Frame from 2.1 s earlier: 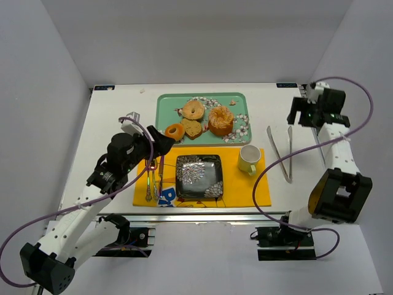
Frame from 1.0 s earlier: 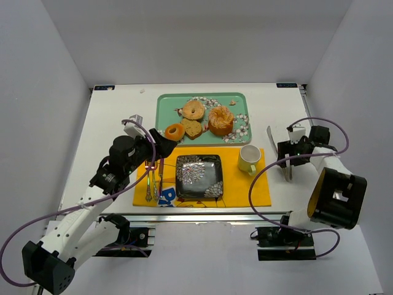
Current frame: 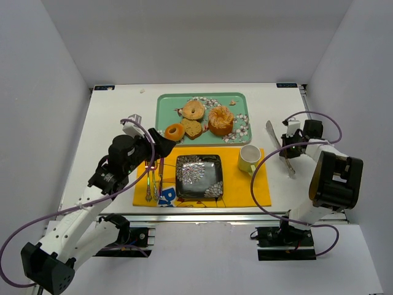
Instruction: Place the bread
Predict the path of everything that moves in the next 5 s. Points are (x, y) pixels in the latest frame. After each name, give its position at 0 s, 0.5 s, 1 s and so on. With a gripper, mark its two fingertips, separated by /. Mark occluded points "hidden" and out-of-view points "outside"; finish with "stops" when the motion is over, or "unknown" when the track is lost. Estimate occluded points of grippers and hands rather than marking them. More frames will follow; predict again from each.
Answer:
metal tongs: (281, 148) (256, 103) (247, 107) (245, 112) (245, 117) (244, 116) (243, 112) (237, 125) (226, 160) (225, 156) (225, 142)
large round sugared bread: (220, 121) (220, 121) (220, 121) (220, 121) (220, 121) (220, 119) (217, 114) (209, 128) (196, 170) stops
robot's left gripper: (161, 145)/(175, 142) (158, 145)/(172, 142) (155, 146)/(169, 143) (155, 146)/(169, 143) (155, 146)/(169, 143) (154, 146)/(169, 143) (153, 147)/(167, 143) stops
robot's right gripper: (282, 154)/(282, 154) (258, 111)/(263, 110) (247, 114)/(253, 112) (246, 120)/(253, 118) (247, 123)/(253, 121) (247, 122)/(249, 121) (246, 114)/(248, 113) (236, 132)/(238, 131) (230, 165)/(231, 164) (230, 166)/(233, 161) (228, 146)/(232, 142)

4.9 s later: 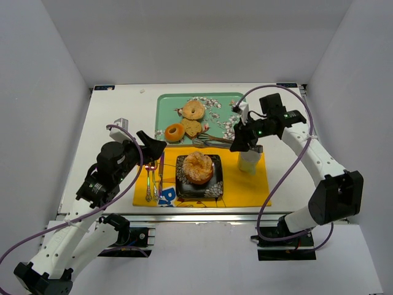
metal tongs: (226, 143) (213, 130) (204, 125) (204, 126) (203, 129) (205, 123) (217, 141) (227, 157) (232, 159) (240, 157) (263, 151)
orange ring-shaped bread: (174, 132) (174, 132) (174, 133) (174, 133) (174, 133) (173, 125) (180, 143) (187, 159) (192, 159) stops
robot's right gripper: (230, 150)/(233, 145) (217, 136)/(221, 134) (207, 130)/(213, 128) (205, 131)/(211, 130) (206, 133)/(208, 132) (208, 127)/(210, 127) (222, 143)/(223, 142) (231, 163)/(232, 161) (237, 164)/(239, 162) (239, 163)/(242, 160) (251, 144)/(253, 143)

